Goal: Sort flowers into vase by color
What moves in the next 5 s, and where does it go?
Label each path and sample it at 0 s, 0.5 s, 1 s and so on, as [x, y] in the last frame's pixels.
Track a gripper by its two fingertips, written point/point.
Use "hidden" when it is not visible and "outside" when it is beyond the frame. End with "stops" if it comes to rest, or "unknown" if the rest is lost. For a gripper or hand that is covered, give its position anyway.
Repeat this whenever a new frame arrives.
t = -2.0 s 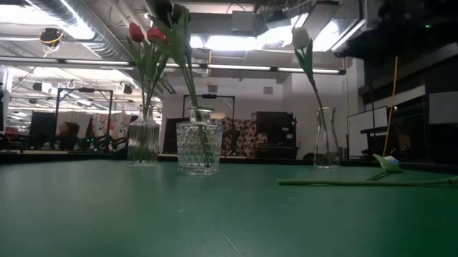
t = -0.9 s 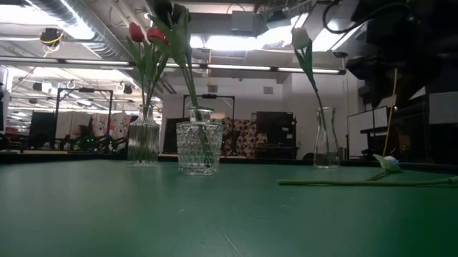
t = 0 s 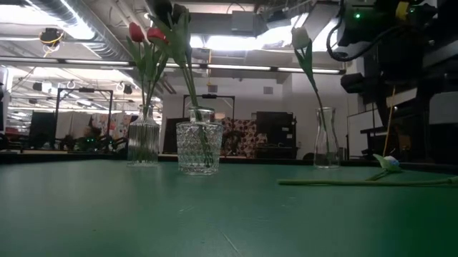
white tulip with green stem: [384, 168] [384, 168] [384, 168] [384, 168] [384, 168] [384, 168] [384, 168] [384, 168] [385, 170] [383, 158] [377, 112]
robot's right gripper: [416, 125]/[388, 125] [412, 156]/[384, 156] [418, 173]/[410, 173] [390, 160]/[389, 160] [394, 130]/[394, 130] [410, 131]/[379, 133] [426, 165]/[385, 163] [409, 175]/[374, 171] [402, 184]/[386, 182] [385, 174]/[384, 174] [362, 114]/[362, 114]

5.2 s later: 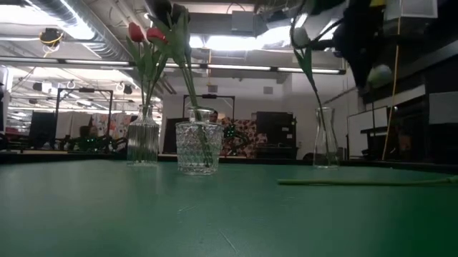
white tulip with green stem: [374, 87] [344, 70] [328, 63] [331, 73] [334, 83] [335, 89] [331, 89] [326, 89] [323, 89] stops
robot's right gripper: [363, 88]/[362, 88] [331, 60]/[331, 60] [331, 53]/[331, 53] [336, 59]/[336, 59] [337, 66]/[337, 66] [342, 71]/[335, 71] [343, 71]/[328, 69] [339, 70]/[323, 67] [357, 56]/[337, 62] [372, 29]/[346, 37] [399, 88]/[370, 96]

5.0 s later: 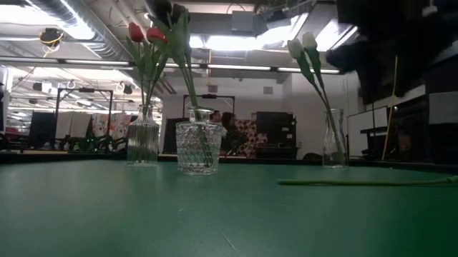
white tulip with green stem: [397, 183] [397, 183] [397, 183] [397, 183] [396, 183] [408, 133] [362, 59] [340, 58] [334, 54] [345, 48] [349, 48]
robot's right gripper: [399, 88]/[370, 96] outside/[425, 134] outside/[426, 163] outside/[439, 185] outside/[457, 188] [392, 133]/[392, 133] [351, 64]/[351, 64] [336, 64]/[336, 64] [335, 56]/[335, 56] [349, 39]/[349, 39] [355, 39]/[355, 39]

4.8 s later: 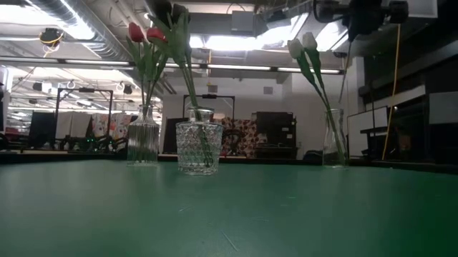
white tulip with green stem: [350, 47] [348, 49] [340, 50] [337, 50] [338, 59] [339, 69] [340, 64] [342, 61] [341, 67] [339, 78] [340, 89]
robot's right gripper: [352, 40]/[352, 40] [353, 41]/[353, 41] [343, 39]/[343, 39] [339, 37]/[339, 37] [337, 41]/[337, 41] [342, 56]/[342, 56] [342, 45]/[342, 45] [346, 38]/[346, 38] [347, 49]/[347, 49] [346, 66]/[346, 66] [343, 75]/[342, 74]

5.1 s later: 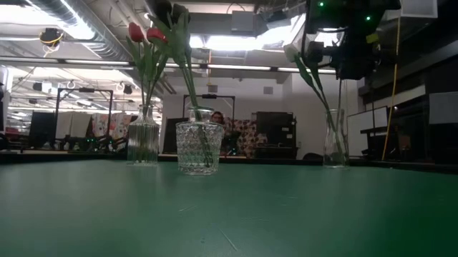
white tulip with green stem: [340, 91] [333, 95] [329, 97] stops
robot's right gripper: [343, 78]/[340, 78] [346, 83]/[331, 81] [333, 65]/[318, 60] [301, 17]/[295, 12] outside outside outside outside outside outside outside

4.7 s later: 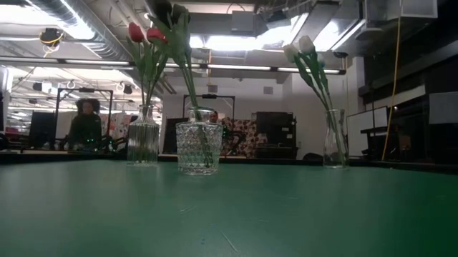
robot's left gripper: outside outside outside outside [106, 14]/outside [115, 20]/outside [119, 44]/[107, 22] [122, 61]/[110, 41] [113, 54]/[96, 30] [117, 60]/[105, 39] [117, 63]/[105, 42]
robot's right gripper: outside outside outside [372, 16]/[367, 21] [364, 36]/[360, 40] [362, 47]/[357, 49] [355, 54]/[355, 54] [354, 61]/[354, 61] [354, 67]/[354, 66] [354, 76]/[353, 74] [354, 78]/[353, 75]

